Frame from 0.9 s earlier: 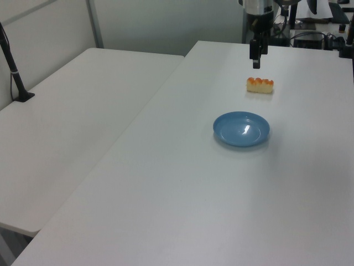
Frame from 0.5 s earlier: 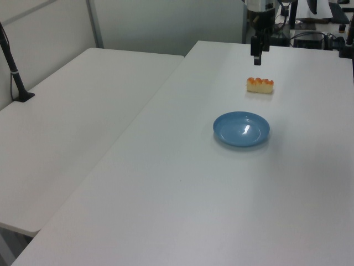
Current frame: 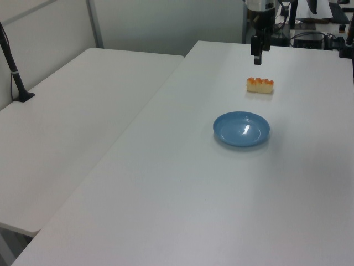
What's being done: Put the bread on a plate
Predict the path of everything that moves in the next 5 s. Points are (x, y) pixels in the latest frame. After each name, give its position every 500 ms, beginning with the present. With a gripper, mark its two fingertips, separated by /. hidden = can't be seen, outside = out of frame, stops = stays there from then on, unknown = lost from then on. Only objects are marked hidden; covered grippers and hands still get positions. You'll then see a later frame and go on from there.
bread roll with orange top: (260, 85) (260, 85) (260, 85) (260, 85) (260, 85) (260, 85) (260, 84) (253, 58) (240, 60) (233, 90) (236, 115)
gripper: (267, 52)/(259, 65) (267, 50)/(259, 63) (268, 40)/(258, 51) (264, 55)/(254, 67) (269, 65)/(262, 77) (268, 76)/(261, 88) (264, 83)/(261, 89) (257, 56)/(254, 60) (243, 58)/(239, 62) (235, 88)/(231, 93) (241, 114)/(237, 122)

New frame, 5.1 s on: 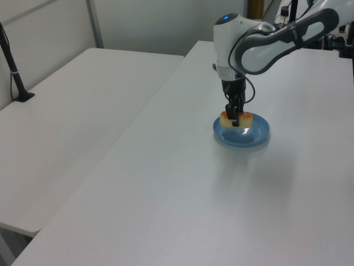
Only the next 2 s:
bread roll with orange top: (236, 120) (237, 132) stops
gripper: (241, 117)/(237, 125) (241, 114)/(234, 128) (255, 62)/(245, 72) (265, 50)/(257, 60) (265, 47)/(257, 57)

